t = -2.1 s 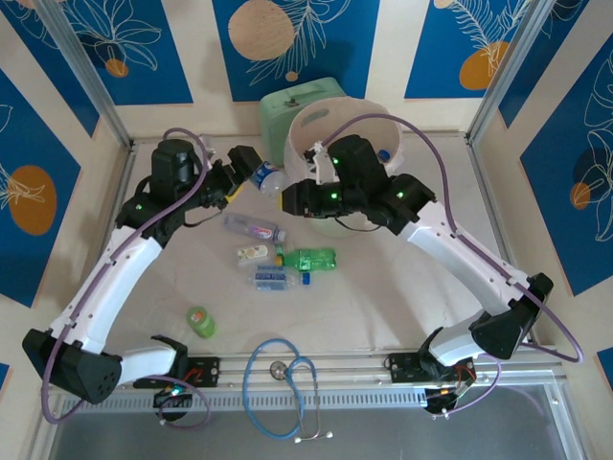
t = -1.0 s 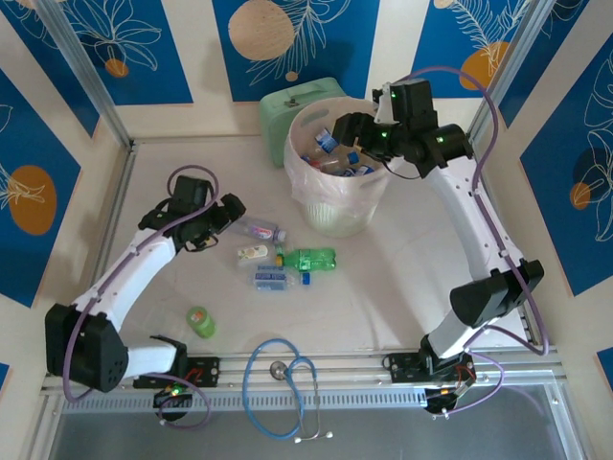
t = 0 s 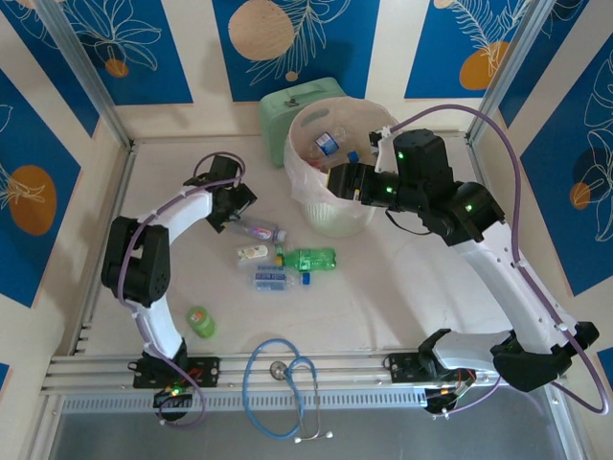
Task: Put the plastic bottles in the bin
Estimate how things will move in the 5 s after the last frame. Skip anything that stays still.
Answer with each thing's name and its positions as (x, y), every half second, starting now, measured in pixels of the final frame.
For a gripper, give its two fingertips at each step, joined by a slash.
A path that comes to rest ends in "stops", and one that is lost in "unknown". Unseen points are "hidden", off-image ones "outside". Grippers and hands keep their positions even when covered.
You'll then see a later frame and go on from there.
clear bottle with pink label: (255, 228) (257, 227) (258, 223) (255, 216) (253, 210) (252, 212) (253, 210) (249, 201) (246, 189) (249, 174) (253, 171)
robot's left gripper: (225, 222)/(247, 202) (227, 232)/(248, 214) (231, 229)/(246, 216) (223, 199)/(237, 185) (214, 195)/(234, 174) (227, 205)/(249, 188) (239, 210)/(257, 198) (241, 210)/(254, 202) (231, 179)/(243, 167) (239, 171)/(247, 157) (246, 165)/(251, 151)
robot's right gripper: (330, 178)/(352, 181) (332, 180)/(354, 184) (339, 182)/(361, 185) (325, 192)/(346, 194) (303, 204)/(325, 204) (304, 204)/(327, 204) (308, 205)/(331, 205) (312, 203)/(335, 203) (298, 211)/(320, 210) (263, 198)/(294, 198) (249, 191)/(271, 192)

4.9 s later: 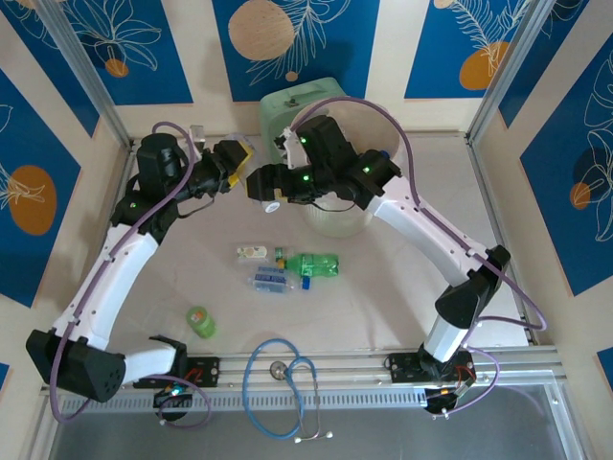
clear bottle with pink label: (253, 171) (256, 171) (289, 141) (316, 135) (341, 135) (360, 137) stops
clear bottle with white and green label: (266, 253) (266, 253) (266, 253) (266, 253) (266, 253) (266, 253) (266, 253) (268, 253) (271, 253) (272, 257) (263, 223)
green bottle with yellow cap: (310, 264) (310, 264) (310, 264) (310, 264) (310, 264) (310, 264) (310, 264) (312, 271) (314, 279) stops
robot's left gripper: (244, 165)/(250, 152) (246, 167)/(253, 147) (217, 156)/(237, 133) (215, 244)/(238, 220) (222, 258)/(243, 233) (230, 260)/(251, 235) (234, 266)/(257, 241) (241, 259)/(262, 237) (243, 258)/(266, 238) (247, 253)/(263, 239) (240, 219)/(252, 203)
robot's right gripper: (249, 191)/(274, 193) (251, 190)/(268, 192) (277, 168)/(295, 169) (340, 132)/(363, 135) (355, 141)/(389, 143) (348, 175)/(378, 175) (333, 190)/(362, 189) (331, 194)/(359, 193) (330, 195)/(362, 194) (332, 197)/(363, 196) (306, 212)/(335, 210)

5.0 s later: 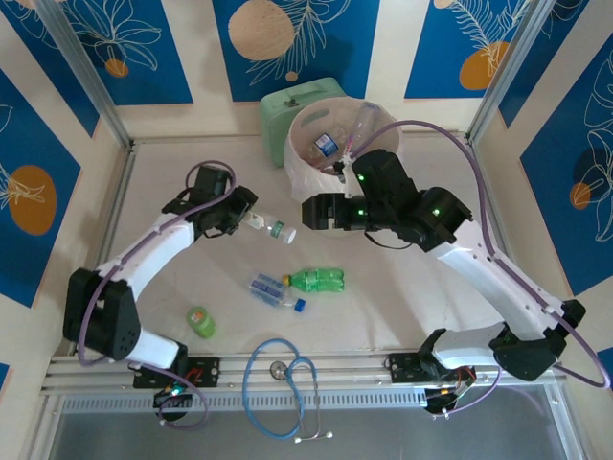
clear bottle with white and green label: (263, 223) (264, 215) (264, 206) (268, 195) (278, 179) (321, 117) (327, 137) (332, 147) (335, 153) stops
robot's left gripper: (240, 219)/(252, 202) (248, 191)/(257, 177) (252, 187)/(260, 173) (252, 185)/(260, 171) (225, 175)/(247, 156) (224, 212)/(248, 195) (242, 238)/(268, 225) (240, 253)/(268, 238) (240, 271)/(268, 254) (242, 288)/(273, 270) (244, 295)/(275, 278)
robot's right gripper: (306, 213)/(335, 211) (283, 217)/(309, 216) (269, 219)/(291, 218) (271, 222)/(283, 222) (284, 202)/(295, 202) (315, 140)/(329, 142) (309, 139)/(333, 142) (314, 138)/(341, 141) (333, 181)/(359, 181) (326, 227)/(354, 224) (327, 228)/(355, 226)

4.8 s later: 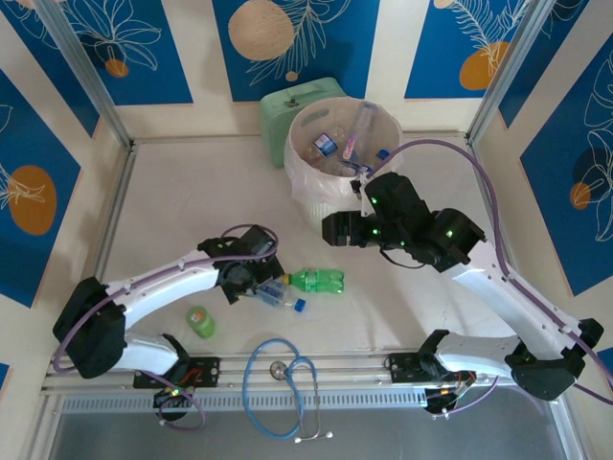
blue-capped bottle with light blue label: (275, 292) (275, 292) (273, 295) (275, 274) (279, 247) (282, 220) (287, 192) (319, 137) (321, 134) (315, 144) (312, 149)
robot's left gripper: (243, 292)/(274, 275) (249, 293)/(279, 277) (255, 286)/(275, 276) (255, 261)/(272, 250) (256, 217)/(267, 204) (269, 210)/(278, 196) (246, 197)/(263, 174) (230, 223)/(254, 205) (246, 246)/(272, 230) (265, 268)/(294, 249) (278, 279)/(306, 258)
robot's right gripper: (327, 227)/(354, 224) (329, 227)/(356, 225) (330, 230)/(356, 228) (317, 236)/(343, 235) (272, 245)/(301, 239) (266, 231)/(285, 227) (274, 207)/(294, 203) (312, 134)/(332, 135) (315, 135)/(346, 137) (341, 168)/(377, 166) (349, 218)/(381, 217)

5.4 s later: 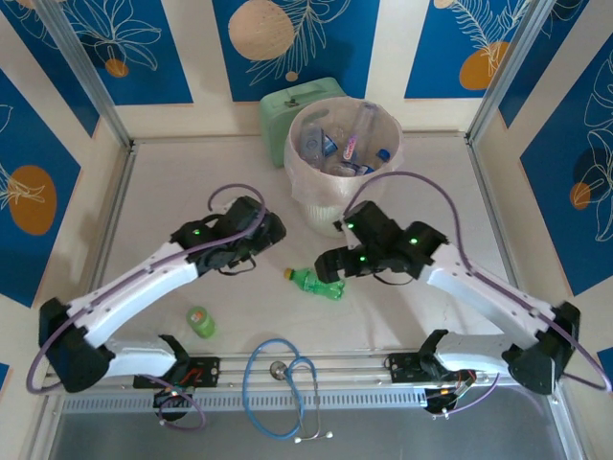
green bottle with yellow cap: (317, 283) (317, 283) (316, 285) (316, 286) (291, 246) (332, 110) (334, 131) (335, 144) stops
robot's left gripper: (243, 248)/(275, 229) (212, 227)/(247, 217) (203, 229)/(238, 218) (203, 232)/(237, 220) (201, 228)/(234, 216) (201, 226)/(235, 214) (201, 226)/(235, 214) (199, 224)/(233, 212) (196, 215)/(231, 205) (191, 216)/(226, 205) (188, 220)/(223, 209)
robot's right gripper: (323, 270)/(355, 261) (304, 282)/(334, 266) (305, 291)/(330, 275) (311, 294)/(329, 284) (286, 258)/(305, 248) (320, 121)/(344, 122) (325, 131)/(357, 133) (339, 135)/(376, 137) (355, 147)/(391, 148) (330, 136)/(360, 133) (343, 132)/(382, 131)

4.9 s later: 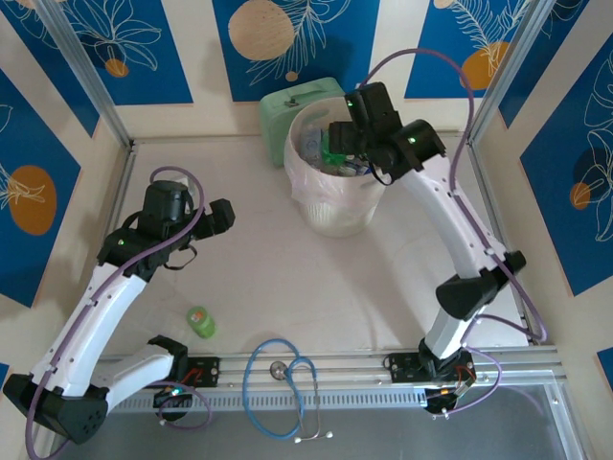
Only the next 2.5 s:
robot's left gripper: (190, 221)/(225, 210) (150, 215)/(190, 206) (132, 239)/(165, 229) (126, 226)/(162, 214) (135, 222)/(171, 212) (175, 229)/(209, 228)
robot's right gripper: (341, 136)/(378, 135) (408, 192)/(447, 204) (430, 252)/(464, 267) (412, 219)/(448, 229) (395, 223)/(428, 225) (396, 214)/(428, 217)

